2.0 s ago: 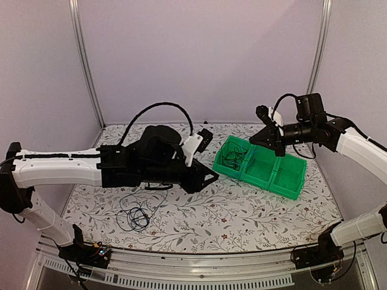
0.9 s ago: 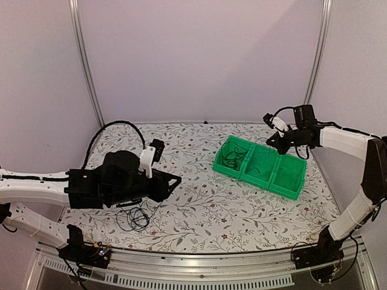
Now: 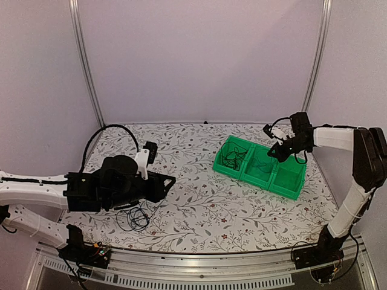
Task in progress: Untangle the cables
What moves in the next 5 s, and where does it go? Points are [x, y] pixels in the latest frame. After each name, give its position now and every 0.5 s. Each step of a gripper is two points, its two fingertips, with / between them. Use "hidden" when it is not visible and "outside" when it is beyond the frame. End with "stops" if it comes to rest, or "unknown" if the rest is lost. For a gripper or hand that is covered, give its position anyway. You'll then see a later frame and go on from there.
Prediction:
light blue cable: [139, 213] [139, 213] [139, 213] [139, 213] [139, 213] [139, 213] [142, 211] [187, 183] [210, 178] [227, 180] [224, 176]
robot's left gripper: [166, 178]/[175, 180] [164, 178]/[174, 180] [143, 185]/[153, 184] [161, 192]/[174, 192] [186, 178]/[186, 178] [171, 180]/[188, 179] [173, 189]/[173, 189] [222, 166]/[223, 166] [229, 161]/[230, 161] [228, 163]/[228, 163] [205, 180]/[206, 181]
robot's right gripper: [268, 154]/[269, 154] [261, 161]/[264, 159] [269, 142]/[275, 136] [266, 144]/[271, 137] [265, 144]/[270, 137] [263, 145]/[268, 138] [263, 146]/[267, 139] [260, 150]/[263, 142] [253, 153]/[249, 132] [231, 161]/[231, 159] [244, 144]/[244, 143]

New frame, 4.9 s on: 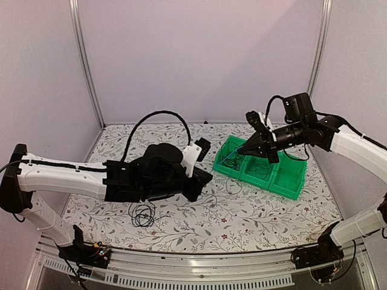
light blue cable: [220, 179] [250, 152] [262, 150] [261, 162] [259, 168] stops
robot's left gripper: [210, 176]/[211, 177] [192, 197]/[193, 197] [191, 196]/[192, 196] [189, 194]/[191, 195] [173, 190]/[175, 190] [150, 187]/[154, 187] [130, 203]/[136, 201] [167, 202]/[178, 206] [165, 210]/[173, 216] [166, 212]/[166, 212] [150, 184]/[166, 191]
robot's right gripper: [239, 151]/[239, 150] [263, 122]/[264, 122] [267, 128]/[267, 128] [264, 140]/[264, 139] [262, 158]/[265, 154] [266, 152]/[271, 146] [268, 146]/[272, 140] [266, 148]/[269, 142] [266, 149]/[269, 143] [266, 150]/[269, 143] [241, 164]/[243, 155]

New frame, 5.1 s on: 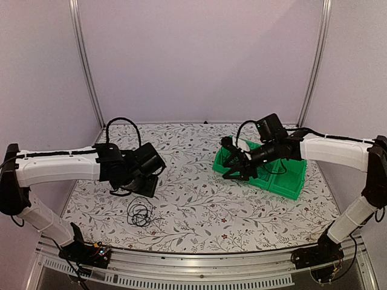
dark cable: [140, 213] [140, 213] [140, 213] [171, 211] [182, 204] [175, 190] [204, 137] [267, 93] [267, 96] [273, 102] [303, 103]
dark cable: [140, 215] [140, 215] [140, 215] [170, 217] [184, 210] [174, 205] [175, 204] [172, 205] [170, 204] stops
robot's left gripper: [137, 184]/[153, 189] [121, 179]/[136, 176] [124, 181]/[139, 179] [143, 193]/[155, 198] [167, 192]/[179, 204] [171, 176]/[179, 180] [180, 188]/[184, 190] [179, 191]/[184, 192] [178, 187]/[186, 190] [187, 184]/[197, 189] [183, 184]/[193, 189]
robot's right gripper: [224, 178]/[223, 167] [172, 215]/[170, 201] [162, 222]/[162, 218] [175, 196]/[175, 196] [188, 187]/[188, 187] [186, 158]/[186, 158] [234, 56]/[234, 56] [275, 18]/[275, 18] [295, 40]/[295, 40] [300, 48]/[300, 48] [315, 46]/[316, 46]

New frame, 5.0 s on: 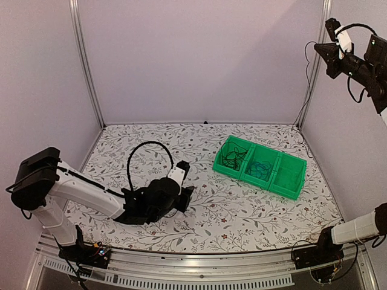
dark cable: [305, 103] [294, 116] [305, 129] [299, 145] [296, 155] [289, 160] [290, 160] [290, 167] [295, 170] [290, 173] [287, 177]
robot's right gripper: [316, 47]/[316, 47] [332, 67]/[332, 67] [330, 74]/[331, 74] [324, 95]/[324, 95] [313, 127]/[313, 127] [301, 143]/[301, 143] [312, 125]/[312, 125] [315, 139]/[315, 139] [322, 141]/[323, 141] [309, 145]/[309, 145] [296, 163]/[296, 163]

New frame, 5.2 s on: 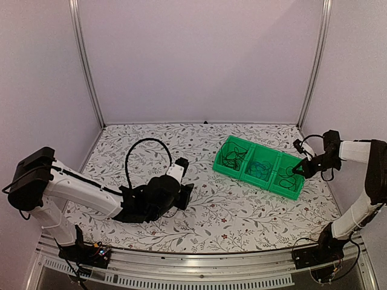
dark cable: [169, 203] [169, 202] [169, 199] [169, 199] [169, 199] [186, 189] [214, 186] [218, 187] [222, 185] [224, 184] [227, 182]
robot's left gripper: [182, 181]/[193, 186] [169, 176]/[183, 179] [161, 179]/[174, 181] [156, 182]/[169, 183] [163, 187]/[173, 189] [181, 176]/[181, 176] [210, 163]/[210, 164] [214, 166]/[215, 167] [217, 164]/[217, 164] [216, 169]/[221, 172] [203, 175]/[204, 176]
robot's right gripper: [294, 170]/[294, 170] [295, 168]/[300, 164] [298, 165]/[304, 159] [275, 156]/[279, 150] [265, 167]/[267, 160] [263, 164]/[265, 156] [229, 168]/[229, 159] [227, 174]/[226, 166] [229, 178]/[226, 170] [228, 174]/[228, 174] [234, 171]/[234, 170]

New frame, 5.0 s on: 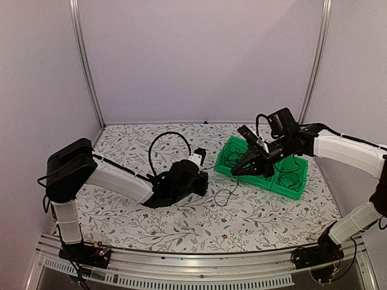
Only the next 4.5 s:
dark cable: [225, 185] [255, 148] [268, 149] [282, 155] [291, 166] [293, 170] [296, 171] [294, 174] [290, 178] [290, 179]
robot's left gripper: [204, 174]/[206, 174] [192, 187]/[194, 188] [195, 203]/[202, 207] [204, 203]/[211, 207] [203, 203]/[210, 207] [202, 202]/[209, 206] stops
robot's right gripper: [233, 172]/[233, 172] [260, 138]/[260, 138] [276, 135]/[276, 135] [290, 140]/[291, 140] [298, 150]/[299, 150] [302, 155]/[302, 155] [309, 152]/[309, 152] [305, 158]/[305, 158] [295, 170]/[295, 170] [297, 170]/[301, 168]

